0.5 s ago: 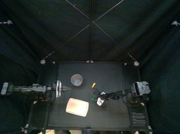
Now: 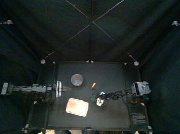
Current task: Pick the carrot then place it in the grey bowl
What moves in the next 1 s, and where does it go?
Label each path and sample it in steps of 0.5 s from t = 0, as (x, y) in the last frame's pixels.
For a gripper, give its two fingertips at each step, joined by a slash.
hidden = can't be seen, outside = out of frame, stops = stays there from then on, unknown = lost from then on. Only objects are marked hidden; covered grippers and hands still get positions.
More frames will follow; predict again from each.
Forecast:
toy carrot with green leaves: (95, 100) (87, 89) (74, 79)
right gripper: (97, 102)/(98, 100) (89, 91)/(90, 88) (75, 81)/(77, 79)

